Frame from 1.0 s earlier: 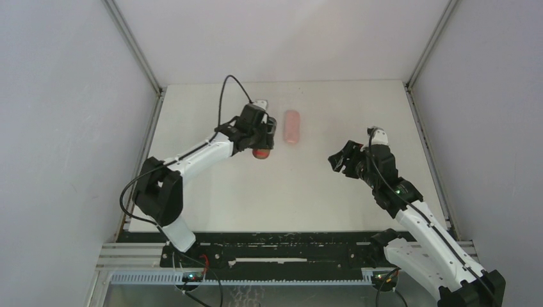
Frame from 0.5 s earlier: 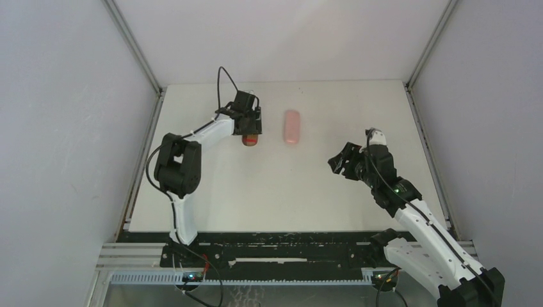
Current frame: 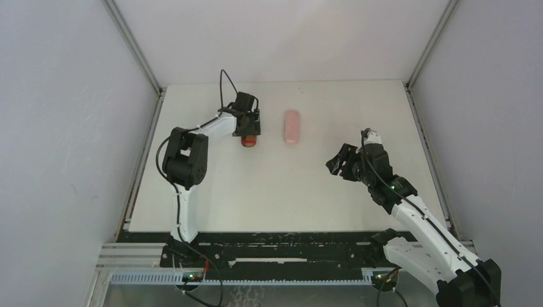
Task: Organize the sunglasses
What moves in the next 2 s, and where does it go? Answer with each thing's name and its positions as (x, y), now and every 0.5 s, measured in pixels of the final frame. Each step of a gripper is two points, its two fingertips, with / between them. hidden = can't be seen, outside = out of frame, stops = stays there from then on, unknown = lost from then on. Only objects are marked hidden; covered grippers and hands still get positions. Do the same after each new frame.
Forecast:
left gripper: (242, 131)/(259, 132) (238, 131)/(262, 132) (229, 106)/(247, 104) (193, 133)/(217, 136) (171, 166)/(198, 165)
right gripper: (327, 164)/(333, 174) (325, 164)/(333, 174) (327, 155)/(345, 147) (340, 163)/(365, 154) (349, 176)/(376, 167)

